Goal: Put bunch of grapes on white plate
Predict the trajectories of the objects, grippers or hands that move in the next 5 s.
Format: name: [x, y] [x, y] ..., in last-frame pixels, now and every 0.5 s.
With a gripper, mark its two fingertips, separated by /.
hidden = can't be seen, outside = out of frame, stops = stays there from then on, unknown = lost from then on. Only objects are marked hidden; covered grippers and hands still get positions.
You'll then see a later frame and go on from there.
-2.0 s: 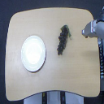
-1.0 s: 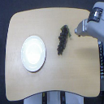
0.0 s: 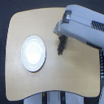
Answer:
bunch of dark grapes: [63, 39] [63, 39] [63, 39] [63, 39] [62, 38] [63, 38] [63, 37] [63, 37] [62, 33] [58, 36] [46, 44]
robot gripper: [58, 35]/[71, 36] [57, 36]/[70, 36] [56, 36]/[69, 37] [55, 36]/[68, 37] [57, 35]/[67, 36] [59, 34]/[67, 35] [61, 33]/[66, 33] [62, 32]/[66, 33] [61, 28]/[65, 29] [56, 30]/[60, 31] [44, 39]/[48, 39]

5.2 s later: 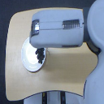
bunch of dark grapes: [40, 49] [27, 56] [24, 57] [26, 55] [28, 53] [31, 53] [32, 53] [32, 54] stops
robot gripper: [37, 44]/[42, 43] [25, 51]/[29, 50] [21, 51]/[26, 51] [24, 49]/[28, 49] [27, 47]/[31, 47] [29, 47]/[34, 47] [28, 48]/[36, 47] [27, 48]/[38, 48] [24, 44]/[38, 44] [23, 34]/[37, 35] [28, 24]/[43, 25]

